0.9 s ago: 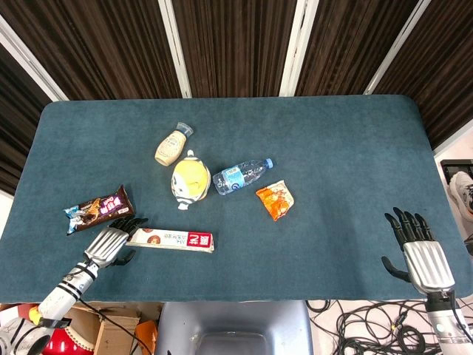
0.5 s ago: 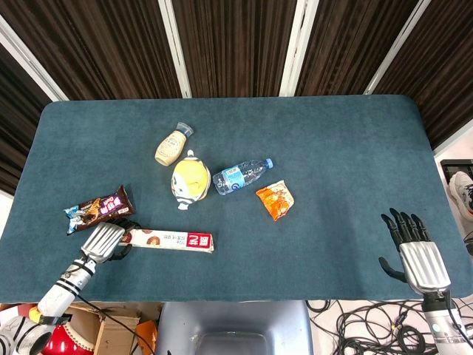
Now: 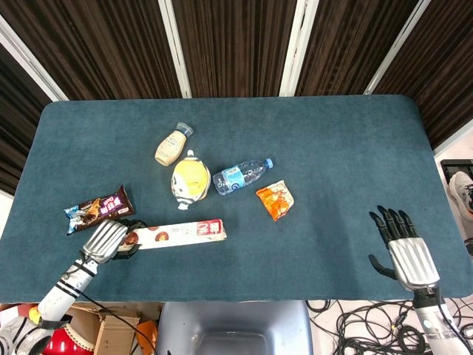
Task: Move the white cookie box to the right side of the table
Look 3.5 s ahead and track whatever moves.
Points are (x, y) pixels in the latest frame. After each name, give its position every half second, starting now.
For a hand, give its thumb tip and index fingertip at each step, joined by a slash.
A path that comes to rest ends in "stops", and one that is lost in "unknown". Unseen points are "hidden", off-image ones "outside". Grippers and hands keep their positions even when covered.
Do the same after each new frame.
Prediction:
white cookie box: (172, 235) (205, 239) (210, 237) (209, 242) (210, 243) (226, 234) (281, 226) (322, 231)
left five-fingered robot hand: (139, 246)/(146, 226) (166, 246)/(175, 226) (170, 244)/(180, 224) (169, 248)/(179, 228) (169, 251)/(180, 227) (163, 255)/(171, 212) (125, 244)/(122, 198) (115, 245)/(115, 202)
right five-fingered robot hand: (370, 255)/(370, 212) (299, 236)/(289, 192) (242, 255)/(225, 215) (235, 253)/(225, 225) (240, 253)/(231, 224) (261, 246)/(254, 218) (318, 242)/(311, 216) (358, 242)/(350, 217)

